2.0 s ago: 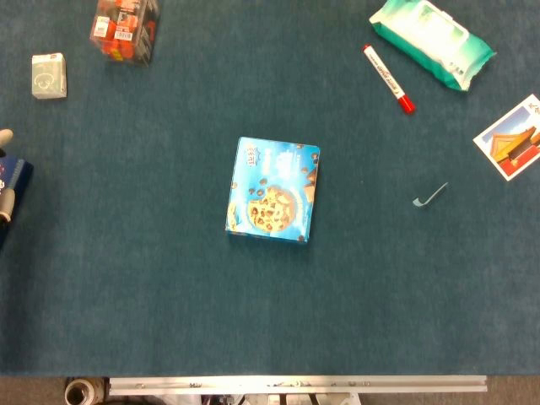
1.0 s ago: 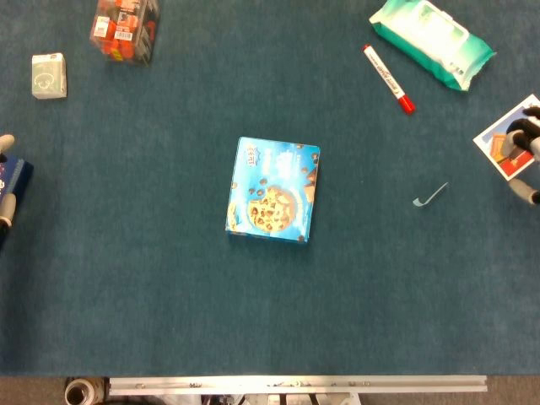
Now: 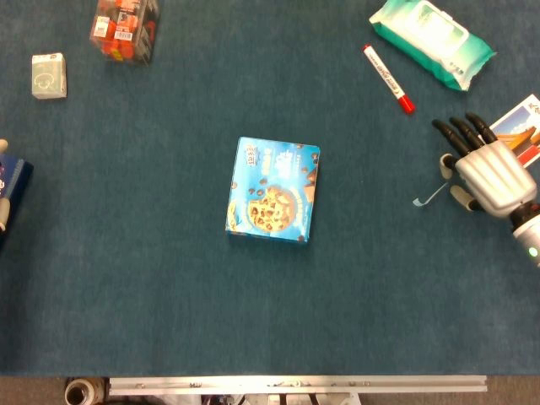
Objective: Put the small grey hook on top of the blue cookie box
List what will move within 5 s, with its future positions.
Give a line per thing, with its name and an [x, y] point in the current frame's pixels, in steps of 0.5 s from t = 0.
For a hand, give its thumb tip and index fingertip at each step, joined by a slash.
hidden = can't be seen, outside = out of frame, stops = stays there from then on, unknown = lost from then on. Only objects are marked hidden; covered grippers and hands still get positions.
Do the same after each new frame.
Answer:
small grey hook: [430, 196] [430, 196] [430, 195] [430, 194] [432, 193] [427, 188] [426, 185] [411, 164] [362, 156] [318, 166] [299, 165]
left robot hand: [5, 201]/[6, 143] [5, 202]/[6, 144] [3, 202]/[3, 144] [3, 202]/[2, 145] [3, 202]/[4, 145] [2, 202]/[3, 146] [3, 203]/[4, 146] [3, 203]/[4, 147] [1, 211]/[1, 152] [1, 214]/[2, 156] [1, 216]/[0, 157]
right robot hand: [452, 189]/[447, 176] [444, 194]/[439, 182] [440, 194]/[435, 183] [442, 189]/[438, 182] [445, 185]/[443, 182] [443, 181]/[441, 179] [441, 176]/[439, 172] [427, 152]/[425, 148] [377, 142]/[371, 138] [327, 156]/[319, 152] [304, 156]/[296, 152]

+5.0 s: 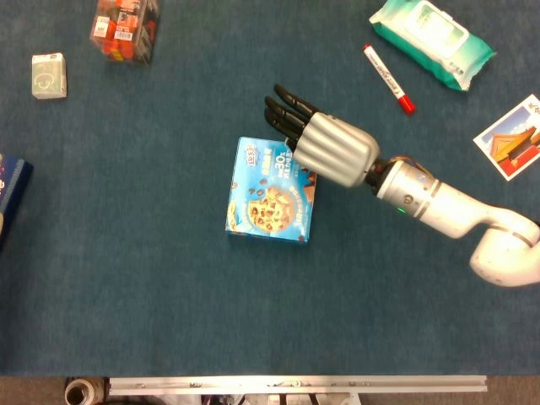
small grey hook: [299, 165] [281, 166] [270, 172] stops
left robot hand: [1, 216]/[0, 157] outside outside outside outside [44, 195]/[40, 145] [81, 189]/[97, 138] [135, 170]/[171, 136] [182, 171]/[216, 150] [217, 182]/[246, 164] [229, 186]/[256, 169]
right robot hand: [304, 156]/[296, 152] [287, 158]/[281, 153] [278, 165]/[271, 162] [280, 166]/[272, 161] [296, 156]/[279, 141] [356, 127]/[334, 101] [442, 102]/[422, 71] [482, 88]/[463, 57] [483, 105]/[464, 75] [485, 118]/[467, 89] [491, 121]/[474, 92]

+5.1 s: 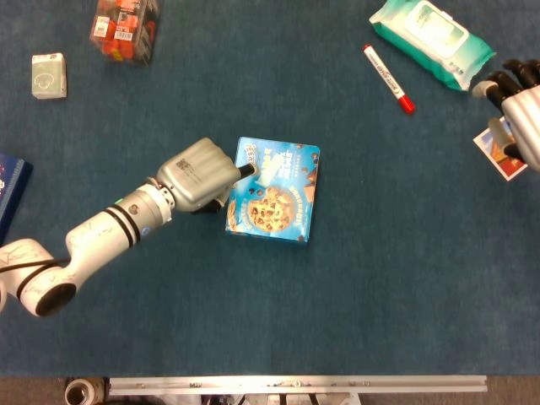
small grey hook: [271, 170] [271, 170] [271, 171] [268, 174] [265, 179] [262, 185] [262, 186] stops
left robot hand: [230, 186]/[256, 170] [235, 193]/[262, 175] [234, 196]/[261, 178] [233, 201]/[259, 184] [233, 204]/[258, 187] [232, 205]/[256, 188] [239, 209]/[263, 193] [235, 210]/[260, 195] [232, 211]/[257, 195] [230, 208]/[255, 192] [234, 212]/[258, 197]
right robot hand: [493, 121]/[475, 92] [498, 119]/[480, 91] [501, 117]/[484, 89] [503, 115]/[486, 86] [505, 113]/[489, 85] [506, 111]/[490, 84] [511, 111]/[495, 83] stops

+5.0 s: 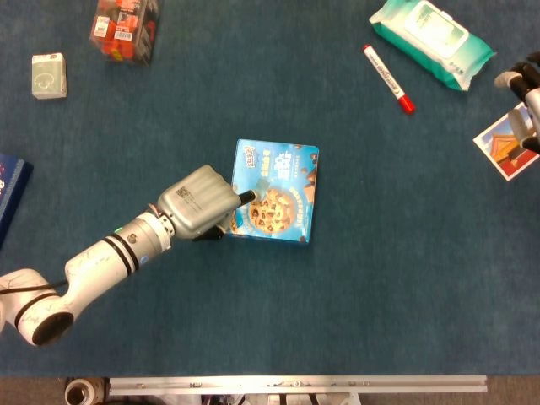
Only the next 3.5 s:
left robot hand: [234, 212]/[258, 197] [235, 211]/[258, 196] [235, 208]/[259, 192] [237, 207]/[261, 192] [240, 207]/[265, 190] [234, 202]/[260, 182] [179, 176]/[203, 150] [97, 143]/[102, 103]
right robot hand: [513, 111]/[497, 83] [517, 110]/[500, 82] [518, 110]/[501, 82] [521, 109]/[506, 82] [524, 110]/[510, 81] [531, 109]/[517, 80] [538, 108]/[532, 78] outside

